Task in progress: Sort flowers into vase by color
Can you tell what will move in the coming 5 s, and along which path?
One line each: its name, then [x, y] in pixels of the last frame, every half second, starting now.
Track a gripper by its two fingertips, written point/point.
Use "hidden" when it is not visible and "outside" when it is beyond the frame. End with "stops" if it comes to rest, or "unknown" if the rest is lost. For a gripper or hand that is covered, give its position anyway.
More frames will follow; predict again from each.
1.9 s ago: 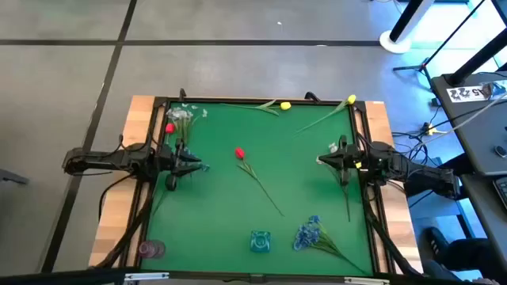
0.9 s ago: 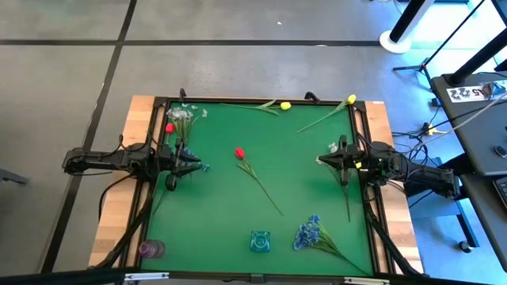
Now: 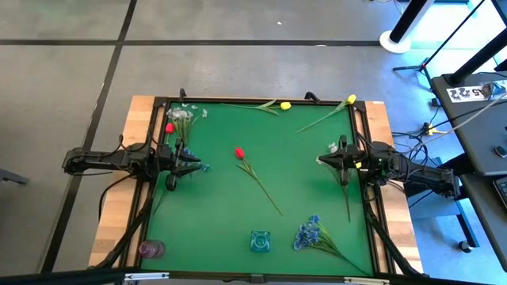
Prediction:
red tulip: [253, 175] [253, 175] [253, 175] [253, 175] [253, 175] [253, 175] [253, 175] [254, 176] [246, 169] [263, 193] [263, 210]
robot's right gripper: [319, 159]/[319, 159] [319, 153]/[319, 153] [326, 135]/[326, 135] [316, 148]/[316, 148] [292, 165]/[292, 165] [260, 180]/[263, 176] [246, 169]/[253, 160] [248, 167]/[252, 162] [236, 165]/[236, 165] [257, 199]/[256, 198] [258, 211]/[258, 211]

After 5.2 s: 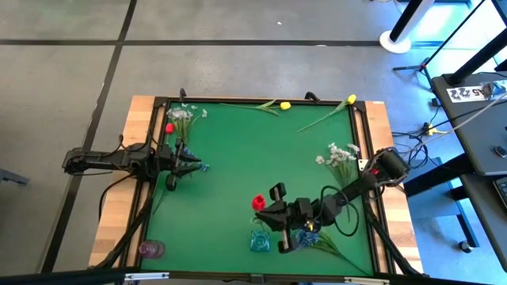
red tulip: [259, 215] [261, 215] [254, 225] [260, 225] [271, 221] [273, 224] stops
yellow tulip: [330, 112] [330, 112] [330, 112] [330, 112] [330, 112] [330, 112] [330, 112] [330, 112] [330, 112] [330, 112] [312, 120]
robot's right gripper: [256, 212]/[256, 212] [258, 213]/[258, 212] [247, 230]/[247, 228] [263, 231]/[263, 219] [283, 236]/[281, 216] [292, 232]/[289, 211] [285, 186]/[287, 169] [306, 106]/[320, 102] [323, 109]/[335, 115] [324, 115]/[330, 118] [316, 111]/[318, 112]

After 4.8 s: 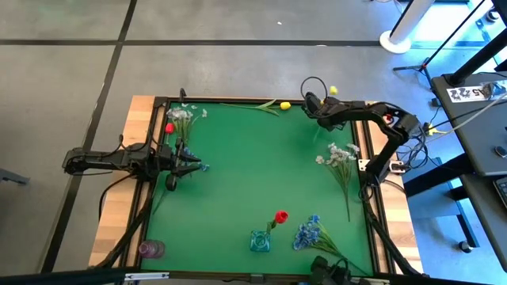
yellow tulip: [325, 112] [294, 134] stops
blue flower bunch: [320, 241] [320, 241] [320, 241] [320, 241] [320, 241] [319, 242] [315, 244] [312, 243] [313, 231] [302, 235] [283, 246]
robot's right gripper: [326, 113]/[326, 113] [294, 136]/[295, 136] [302, 152]/[305, 150] [329, 169]/[342, 161] [324, 215]/[335, 203] [331, 258]/[336, 243] [320, 252]/[324, 243] [318, 248]/[318, 239] [312, 223]/[312, 222] [302, 257]/[302, 256] [262, 244]/[261, 242]

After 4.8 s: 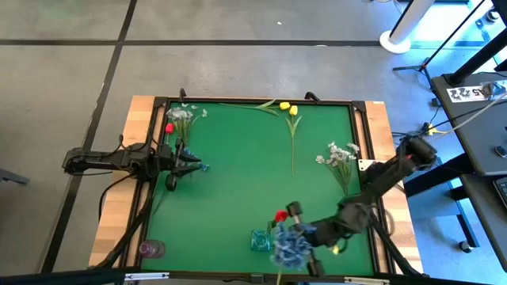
blue flower bunch: [291, 246] [273, 245] [260, 247] [250, 252] stops
robot's left gripper: [200, 162]/[199, 168] [200, 162]/[199, 168] [200, 162]/[199, 168] [200, 162]/[199, 168] [200, 162]/[199, 168] [200, 162]/[199, 168] [200, 160]/[199, 167] [195, 160]/[192, 166] [212, 161]/[214, 166] [173, 170]/[180, 174] [179, 169]/[188, 173]
robot's right gripper: [273, 251]/[273, 250] [261, 245]/[260, 244] [254, 245]/[254, 242] [263, 253]/[260, 236] [283, 252]/[281, 235] [297, 222]/[300, 207] [307, 221]/[311, 207] [298, 204]/[300, 191] [297, 203]/[298, 189] [299, 211]/[299, 198] [299, 212]/[298, 199]

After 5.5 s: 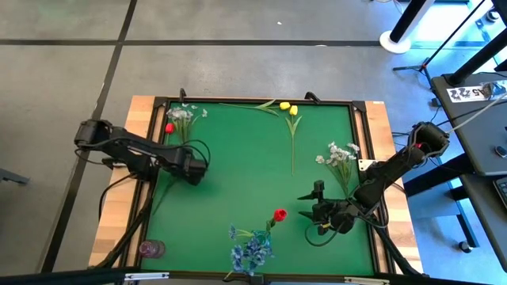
blue flower bunch: [181, 172] [212, 155] [239, 149] [260, 150] [265, 157] [274, 166] [295, 193] [285, 215] [275, 237] [270, 247] [269, 248]
robot's left gripper: [177, 169]/[184, 173] [216, 155]/[217, 155] [254, 146]/[254, 146] [267, 156]/[267, 156] [267, 164]/[267, 165] [245, 163]/[245, 168] [225, 202]/[224, 209] [229, 206]/[229, 212] [228, 202]/[228, 208] [211, 175]/[214, 179] [191, 154]/[196, 156]
robot's right gripper: [299, 212]/[298, 199] [294, 211]/[294, 198] [276, 186]/[276, 173] [263, 171]/[265, 160] [259, 172]/[259, 166] [270, 174]/[270, 173] [291, 206]/[290, 205] [285, 255]/[285, 255] [271, 245]/[271, 244] [265, 243]/[264, 238] [271, 254]/[268, 235]

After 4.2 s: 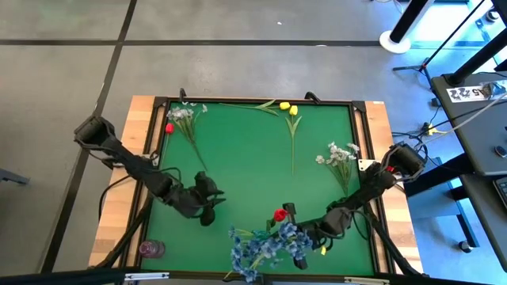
red tulip: [166, 150] [166, 150] [166, 150] [166, 150] [166, 150] [166, 150] [166, 150] [166, 150] [173, 142] [183, 132] [204, 158]
robot's left gripper: [224, 193]/[226, 198] [201, 167]/[205, 171] [188, 140]/[193, 141] [185, 126]/[191, 126] [185, 127]/[190, 126] [177, 133]/[182, 133] [165, 136]/[170, 136] [165, 136]/[170, 137] [166, 139]/[166, 139] [185, 120]/[185, 120] [213, 149]/[213, 150]
robot's right gripper: [266, 242]/[266, 241] [264, 248]/[262, 237] [276, 256]/[274, 234] [277, 255]/[276, 233] [278, 254]/[276, 233] [286, 250]/[284, 229] [287, 249]/[286, 229] [288, 247]/[287, 227] [288, 247]/[287, 227] [287, 241]/[289, 220] [287, 239]/[290, 217]

